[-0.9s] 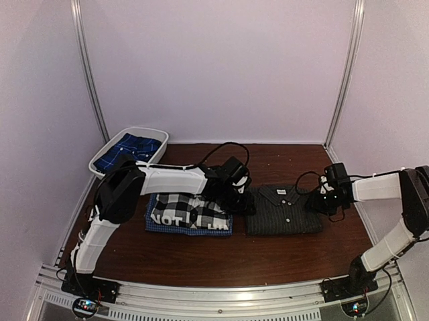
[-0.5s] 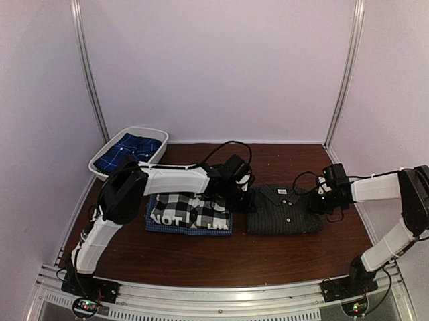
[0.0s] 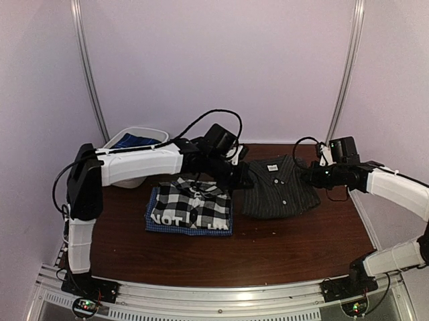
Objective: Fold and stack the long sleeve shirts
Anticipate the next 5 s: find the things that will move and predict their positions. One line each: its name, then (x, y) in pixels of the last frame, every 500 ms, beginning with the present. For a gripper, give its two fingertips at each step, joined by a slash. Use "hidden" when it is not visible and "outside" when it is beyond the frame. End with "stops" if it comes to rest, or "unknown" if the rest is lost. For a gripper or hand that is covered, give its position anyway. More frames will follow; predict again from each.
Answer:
dark pinstriped shirt: (279, 188) (234, 186) (201, 195) (187, 202) (187, 202) (187, 202) (187, 202) (187, 202) (196, 183) (213, 165) (222, 158)
black and white plaid shirt with lettering: (191, 207) (191, 207) (191, 207) (191, 207) (191, 207) (191, 207) (191, 207) (191, 207) (198, 190) (213, 171) (222, 165)
blue small-check shirt: (190, 212) (190, 212) (190, 212) (190, 212) (190, 212) (190, 212) (190, 212) (190, 212) (197, 195) (213, 177) (222, 170)
robot's left gripper: (252, 186)/(252, 186) (195, 178)/(195, 178) (156, 185)/(157, 185) (148, 208)/(157, 206) (135, 190)/(157, 185) (148, 229)/(174, 231) (157, 247)/(183, 248) (166, 236)/(191, 237) (172, 212)/(196, 213) (190, 189)/(212, 190) (212, 176)/(233, 177)
robot's right gripper: (301, 177)/(301, 177) (253, 175)/(253, 175) (218, 184)/(218, 184) (221, 199)/(231, 201) (224, 182)/(247, 184) (233, 178)/(259, 178) (240, 174)/(265, 175) (245, 177)/(271, 177) (251, 175)/(276, 176) (257, 172)/(281, 174) (260, 170)/(285, 172)

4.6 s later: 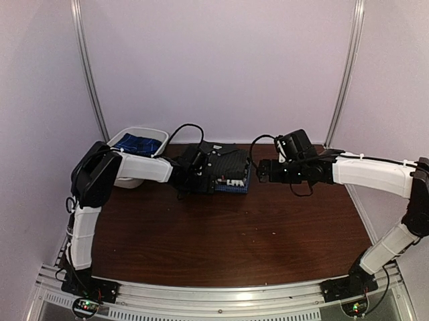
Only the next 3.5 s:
dark pinstriped shirt: (216, 162) (223, 157) (231, 153) (238, 148) stops
black and white plaid shirt with lettering: (216, 169) (223, 164) (231, 160) (238, 155) stops
blue small-check shirt: (215, 174) (223, 169) (230, 165) (238, 161) stops
robot's left gripper: (193, 187)/(215, 187) (215, 176)/(235, 176) (229, 173)/(247, 172) (224, 170)/(243, 169) (209, 151)/(230, 149) (182, 145)/(204, 144) (175, 152)/(198, 151) (174, 152)/(197, 151)
robot's right gripper: (258, 172)/(282, 174) (261, 170)/(285, 172) (263, 170)/(287, 172) (266, 167)/(290, 170) (272, 154)/(296, 159) (283, 147)/(307, 153) (287, 145)/(310, 151) (289, 144)/(311, 151)

